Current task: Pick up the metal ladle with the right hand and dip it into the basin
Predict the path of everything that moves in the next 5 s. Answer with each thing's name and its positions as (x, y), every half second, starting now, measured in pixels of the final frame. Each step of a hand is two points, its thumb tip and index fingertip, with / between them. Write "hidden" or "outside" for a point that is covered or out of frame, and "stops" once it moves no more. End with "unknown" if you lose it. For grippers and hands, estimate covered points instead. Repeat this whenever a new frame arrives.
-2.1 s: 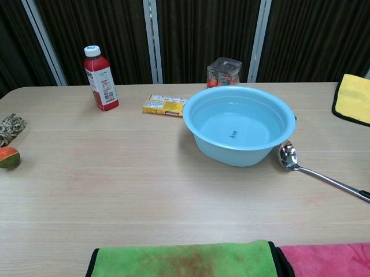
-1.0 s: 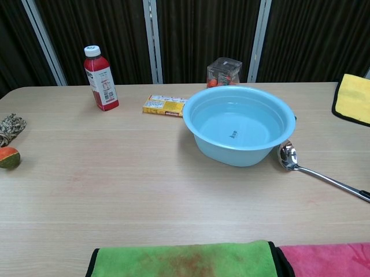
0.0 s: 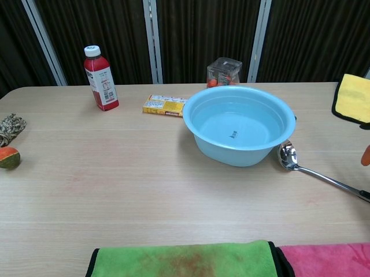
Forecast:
metal ladle: (335, 180) (335, 180) (335, 180) (335, 180) (335, 179) (336, 181) (343, 187) (353, 184) (365, 184) (369, 186) (369, 189)
right robot hand: (369, 190)/(364, 164) (369, 188)/(354, 162) (367, 194)/(351, 168) (355, 198)/(341, 174) (348, 193)/(336, 177) (346, 190)/(339, 181) (350, 190)/(347, 184) (364, 188)/(361, 182) outside outside outside

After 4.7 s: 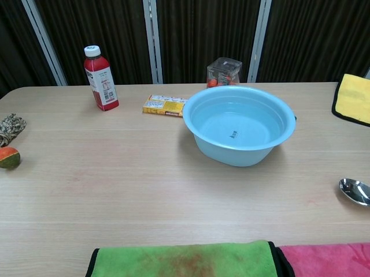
metal ladle: (369, 188) (369, 190) (369, 190) (369, 176) (369, 147) (366, 131) (348, 110) (320, 103) (292, 96) (277, 105) (270, 120)
right robot hand: outside outside outside outside outside outside outside (353, 91)/(350, 85) (314, 90)/(311, 84) (293, 102)/(290, 96) (285, 119)/(282, 113)

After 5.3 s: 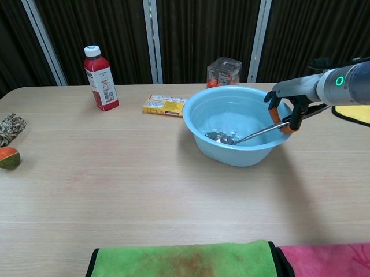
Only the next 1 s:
metal ladle: (266, 129) (272, 115) (286, 95)
right robot hand: (280, 129)/(277, 123) (286, 114)/(283, 109) (300, 93)/(297, 87)

